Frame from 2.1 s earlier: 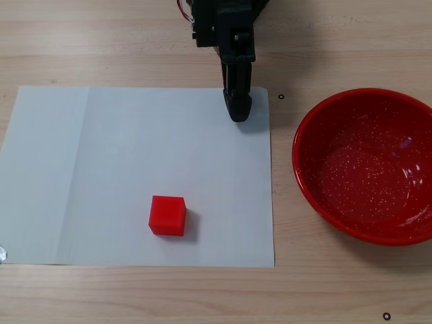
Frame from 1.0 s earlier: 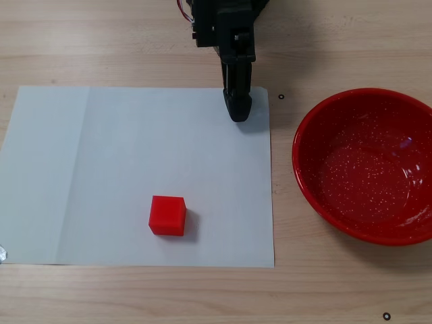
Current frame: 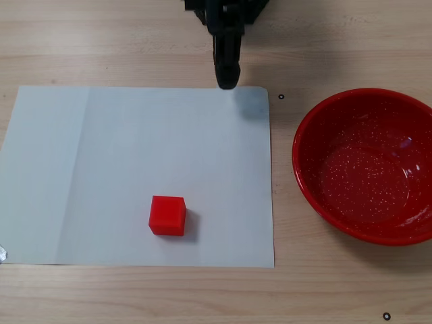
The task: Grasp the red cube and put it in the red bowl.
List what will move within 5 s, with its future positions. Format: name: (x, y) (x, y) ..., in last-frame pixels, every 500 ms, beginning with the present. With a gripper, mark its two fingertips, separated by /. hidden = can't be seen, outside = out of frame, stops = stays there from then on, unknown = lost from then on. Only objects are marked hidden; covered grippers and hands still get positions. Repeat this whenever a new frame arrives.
black robot gripper: (228, 81)/(227, 86) (208, 61)/(207, 66) (186, 76)/(183, 85) (176, 102)/(168, 130) (173, 126)/(159, 180) (170, 150)/(151, 230) (171, 164)/(153, 249) (173, 176)/(157, 260) (175, 188)/(161, 271) (173, 193)/(160, 260) (169, 198)/(158, 246)

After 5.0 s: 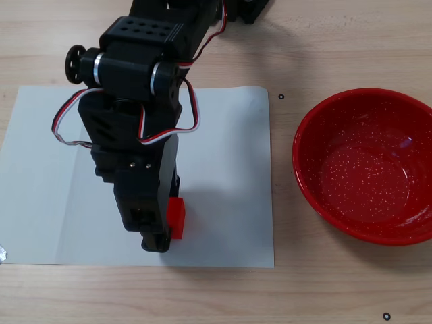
red cube: (166, 218) (168, 192) (175, 159) (222, 154) (291, 152) (360, 136) (396, 144) (370, 180) stops
black robot gripper: (169, 198)/(158, 246) (172, 171)/(160, 220) (179, 136)/(168, 186) (222, 129)/(220, 179) (282, 130)/(298, 175) (339, 123)/(377, 159) (371, 139)/(413, 167) (374, 142)/(407, 168) (365, 136)/(376, 144) (314, 123)/(321, 130) (263, 109)/(265, 116)

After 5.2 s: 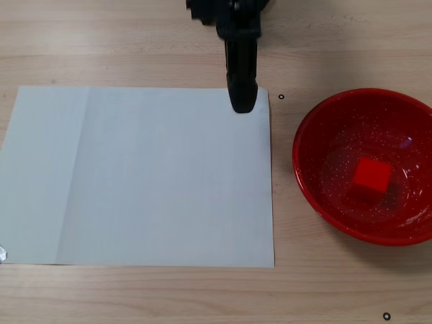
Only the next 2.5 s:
black robot gripper: (242, 104)/(243, 111) (241, 113)/(241, 125) (240, 116)/(240, 126) (240, 115)/(240, 119) stops

